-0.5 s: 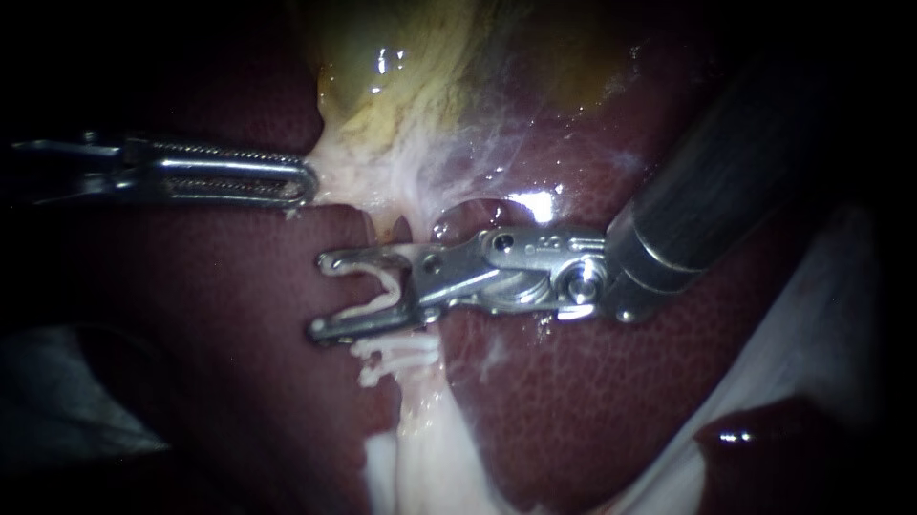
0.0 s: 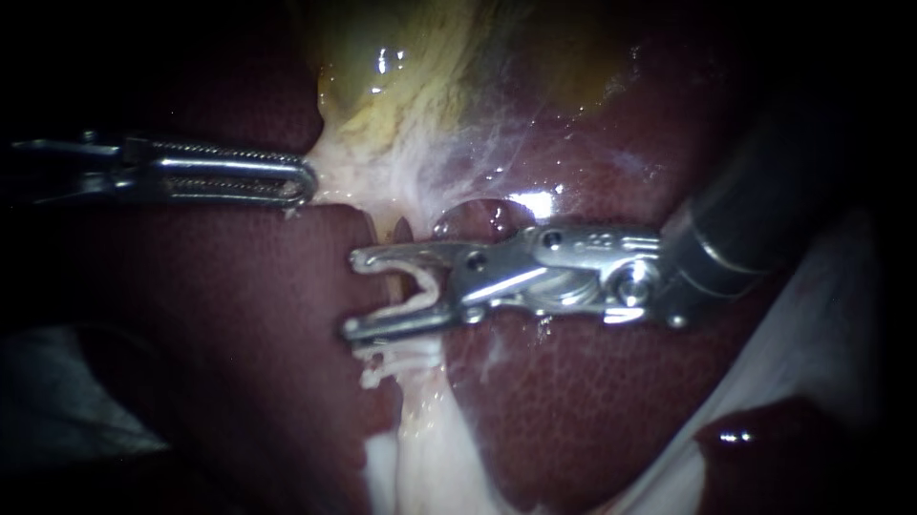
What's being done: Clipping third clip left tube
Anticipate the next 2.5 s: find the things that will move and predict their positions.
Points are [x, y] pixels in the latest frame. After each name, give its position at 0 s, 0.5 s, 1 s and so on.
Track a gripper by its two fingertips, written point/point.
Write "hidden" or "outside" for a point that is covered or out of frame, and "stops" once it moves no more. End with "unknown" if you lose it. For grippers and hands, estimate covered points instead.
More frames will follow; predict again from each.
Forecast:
white surgical clip: [398, 290] [449, 280] [428, 267] [399, 288] [375, 290] [380, 289]
right gripper: [352, 259]/[344, 330] [404, 248]/[397, 315] [393, 242]/[380, 305] [351, 264]/[356, 326] [324, 266]/[329, 326] [327, 263]/[332, 325]

